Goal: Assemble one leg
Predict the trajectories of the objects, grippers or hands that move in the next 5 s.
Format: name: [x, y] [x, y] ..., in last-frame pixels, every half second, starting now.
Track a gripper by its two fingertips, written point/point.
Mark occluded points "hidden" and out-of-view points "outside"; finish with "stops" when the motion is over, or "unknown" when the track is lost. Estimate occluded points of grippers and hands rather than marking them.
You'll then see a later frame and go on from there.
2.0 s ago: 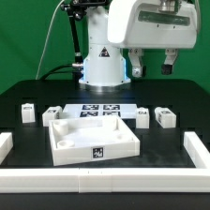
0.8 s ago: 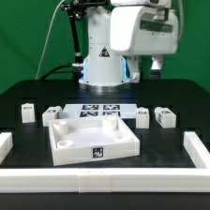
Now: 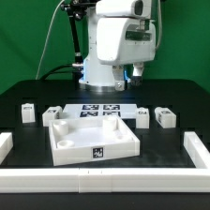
white square tabletop: [93, 139] [93, 139] [93, 139] [93, 139] [93, 139] [93, 139] [93, 139] [94, 142] [96, 143] [104, 144] [126, 149]
gripper: [123, 89]/[135, 85] [114, 101]/[113, 94] [113, 103]/[110, 95] [87, 113]/[79, 104] [86, 119]/[79, 109] [90, 130]/[83, 117] [89, 132]/[84, 119] [87, 126]/[86, 123] [87, 125]/[86, 124] [94, 125]/[93, 123] [125, 131]/[125, 130]

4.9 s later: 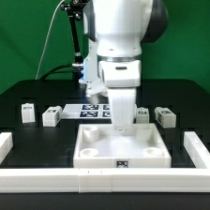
white square tabletop: [121, 149] [147, 152] [151, 153] stops
gripper: [117, 130]/[117, 129] [144, 135]/[143, 134] [146, 136]/[146, 135] [147, 141]/[144, 130] [147, 142]/[144, 129] [150, 128]/[147, 116] [150, 122]/[150, 111] [146, 120]/[159, 111] [156, 117]/[181, 112] [158, 116]/[185, 112] [159, 114]/[185, 111]

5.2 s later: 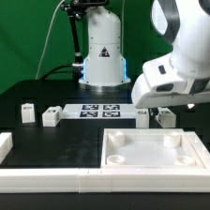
white table leg with tags: [166, 117] [166, 117] [166, 117] [166, 113] [167, 107] [168, 101] [169, 95] [171, 97] [173, 96] [174, 96] [175, 96]
gripper: [158, 114]/[184, 111] [156, 116]/[181, 113] [157, 118]/[182, 115] [160, 120]/[177, 117] [163, 119]/[174, 118] [162, 110]/[174, 108] [163, 96]/[175, 95] [165, 101]/[177, 99] [166, 99]/[179, 98] [164, 97]/[177, 96] [169, 93]/[182, 91]

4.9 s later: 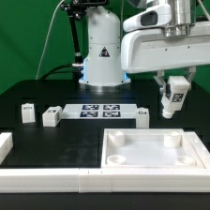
white table leg with tags: [175, 96] [177, 97] [183, 113] [184, 113] [187, 120] [190, 127] [191, 139] stops
gripper: [169, 93]/[182, 91] [171, 93]/[184, 91] [176, 111]/[191, 108] [179, 110]/[194, 107] [179, 115]/[196, 113] [182, 123]/[199, 120] [183, 134]/[200, 131] [182, 135]/[198, 133] [173, 137]/[207, 131] [172, 137]/[208, 131] [171, 129]/[207, 123]

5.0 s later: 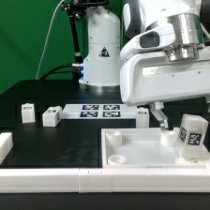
white table leg with tags: [191, 139] [191, 139] [191, 139] [188, 139] [186, 138] [186, 139] [187, 139] stops
gripper: [171, 129]/[207, 123] [173, 130]/[207, 123] [171, 131]/[206, 123] [178, 130]/[199, 125] [179, 129]/[195, 126] [178, 129]/[197, 129] [178, 128]/[196, 131] [179, 127]/[195, 131] [171, 128]/outside [173, 132]/outside [175, 134]/[201, 128]

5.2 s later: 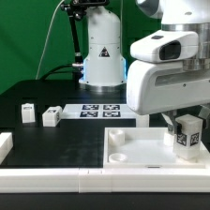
gripper: [178, 133]/[198, 129] [181, 132]/[196, 129] [178, 131]/[197, 132] [179, 130]/[195, 134] [175, 128]/[201, 136] [172, 129]/outside [171, 133]/[208, 129] [176, 134]/[203, 129] [182, 133]/[198, 130] [178, 131]/[196, 133] [178, 130]/[191, 134]

